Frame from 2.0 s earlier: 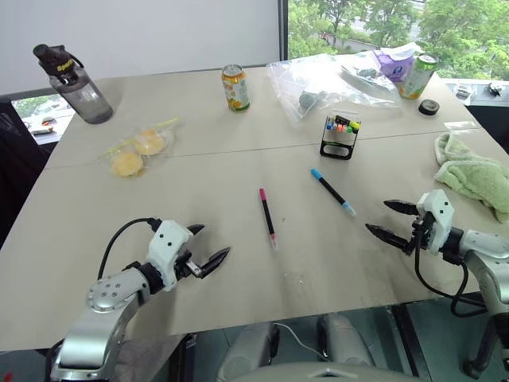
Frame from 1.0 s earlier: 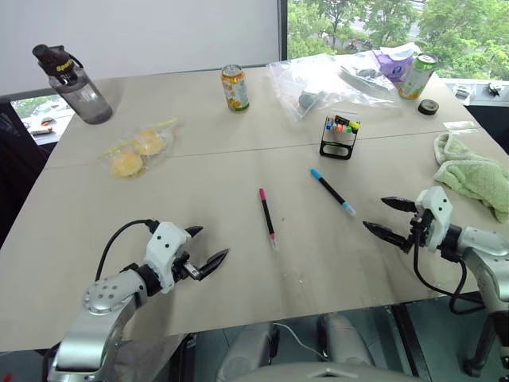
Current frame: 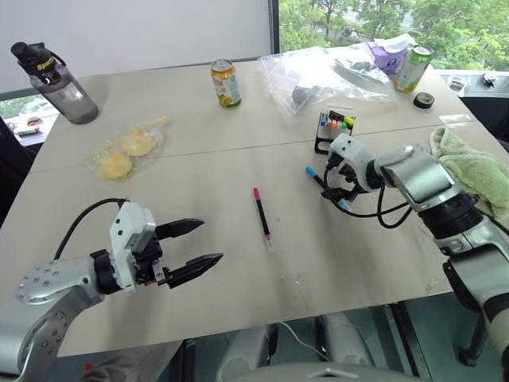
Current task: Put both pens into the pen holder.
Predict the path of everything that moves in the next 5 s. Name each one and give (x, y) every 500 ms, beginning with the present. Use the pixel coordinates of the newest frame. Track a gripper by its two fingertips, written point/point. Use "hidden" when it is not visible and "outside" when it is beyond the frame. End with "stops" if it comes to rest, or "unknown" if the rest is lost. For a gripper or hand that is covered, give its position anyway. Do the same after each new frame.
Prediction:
blue-capped pen: (329, 190) (328, 190) (326, 189) (323, 190) (320, 190) (313, 181) (283, 114) (290, 88) (309, 58) (305, 106) (300, 108)
pink-capped pen: (263, 219) (262, 220) (261, 220) (259, 220) (257, 220) (257, 220) (256, 220) (254, 221) (249, 221) stops
left gripper: (204, 221)/(224, 254) (212, 220)/(231, 251) (208, 224)/(228, 254) (211, 219)/(231, 249) (213, 214)/(234, 244) (214, 211)/(234, 243) (209, 206)/(229, 238) (206, 197)/(227, 229) stops
right gripper: (321, 194)/(337, 173) (327, 200)/(339, 177) (322, 200)/(334, 180) (321, 197)/(330, 184) (321, 195)/(327, 188) (312, 185)/(318, 180) (287, 130)/(292, 125) (288, 94)/(293, 87) (304, 71)/(312, 65) (301, 111)/(307, 103) (295, 110)/(301, 102)

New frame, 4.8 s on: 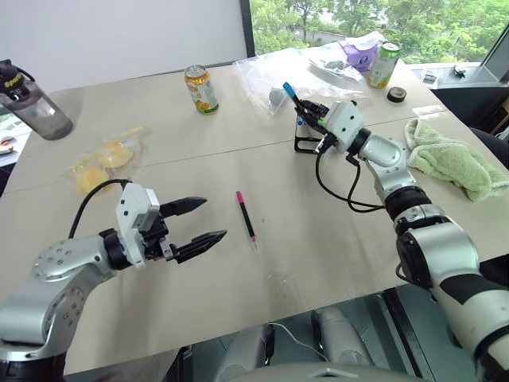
blue-capped pen: (301, 107) (299, 109) (283, 120) (267, 132) (250, 143) (244, 147) (238, 151) (235, 152) (235, 151) (235, 151) (242, 149)
left gripper: (208, 200)/(227, 231) (208, 195)/(227, 228) (206, 197)/(226, 229) (204, 198)/(224, 229) (199, 199)/(220, 230) (180, 204)/(205, 231) (161, 209)/(190, 232) (153, 206)/(184, 228) (153, 205)/(184, 227) (153, 207)/(185, 228) (171, 188)/(201, 208)
right gripper: (295, 109)/(301, 100) (296, 112)/(302, 105) (293, 112)/(306, 95) (290, 112)/(310, 85) (283, 118)/(305, 86) (264, 140)/(282, 116) (245, 163)/(258, 146) (246, 172)/(254, 157) (246, 172)/(254, 158) (245, 168)/(253, 155) (270, 178)/(284, 157)

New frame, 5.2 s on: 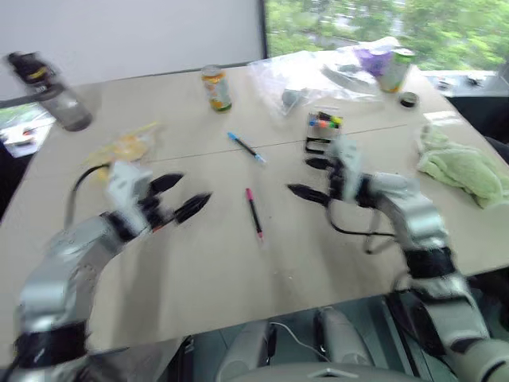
blue-capped pen: (247, 148) (254, 147) (255, 146) hidden hidden (241, 137) (259, 129) (287, 143) (300, 144) (304, 133) (305, 122)
left gripper: (184, 174)/(212, 193) (244, 138)/(268, 146) (252, 138)/(274, 144) (250, 142)/(268, 149) (247, 148)/(256, 151) (242, 146)/(248, 147) (255, 137)/(261, 138) (280, 152)/(284, 156) (281, 159)/(286, 169) (258, 161)/(268, 182) (237, 162)/(251, 193)
right gripper: (287, 186)/(305, 161) (352, 214)/(374, 191) (362, 211)/(390, 189) (369, 213)/(397, 189) (371, 212)/(399, 188) (368, 204)/(396, 180) (348, 181)/(373, 161) (311, 143)/(331, 133) (290, 128)/(310, 121) (291, 121)/(302, 111) (291, 111)/(295, 99)

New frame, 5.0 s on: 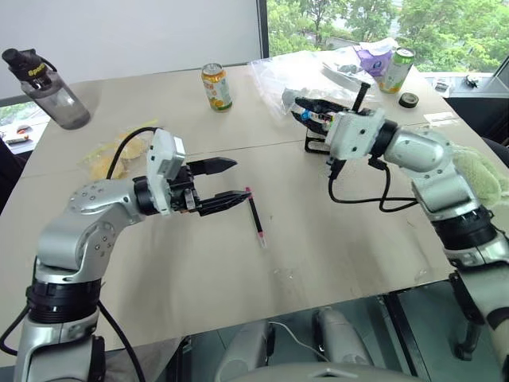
blue-capped pen: (305, 122) (306, 125) (308, 122) (308, 123) (305, 128) (305, 127) (315, 127) (321, 129) (317, 131) (318, 132) (322, 130)
pink-capped pen: (256, 218) (254, 219) (250, 219) (249, 219) (249, 219) (248, 220) (257, 217) (262, 216) (253, 216) (258, 211) (300, 198)
left gripper: (237, 162)/(251, 193) (231, 151)/(250, 180) (226, 150)/(245, 179) (217, 145)/(239, 170) (208, 143)/(232, 166) (206, 147)/(231, 169) (216, 183)/(239, 201) (248, 209)/(276, 215) (249, 209)/(262, 213) (259, 205)/(264, 208) (300, 193)/(305, 200)
right gripper: (291, 111)/(295, 99) (297, 116)/(301, 107) (303, 116)/(305, 103) (301, 117)/(306, 102) (289, 123)/(306, 90) (287, 113)/(311, 76) (275, 189)/(291, 154) (348, 240)/(361, 205) (347, 234)/(361, 199) (325, 221)/(341, 193) (282, 178)/(300, 168)

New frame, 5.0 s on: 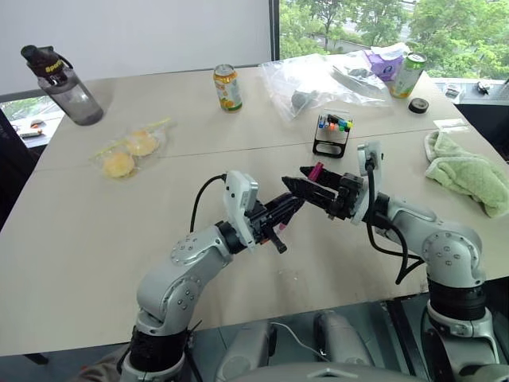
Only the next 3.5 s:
pink-capped pen: (300, 198) (306, 157) (312, 115) (306, 116) (307, 124) (310, 128) (312, 129) (317, 129)
left gripper: (300, 193)/(305, 200) (275, 174)/(289, 189) (249, 154)/(274, 177) (235, 148)/(264, 171) (226, 148)/(257, 171) (226, 148)/(258, 172) (226, 147)/(258, 172) (224, 154)/(256, 177)
right gripper: (282, 178)/(300, 168) (288, 139)/(301, 128) (295, 99)/(303, 89) (291, 105)/(296, 96) (290, 111)/(298, 98) (290, 118)/(304, 96) (303, 131)/(321, 102) (322, 164)/(342, 133)

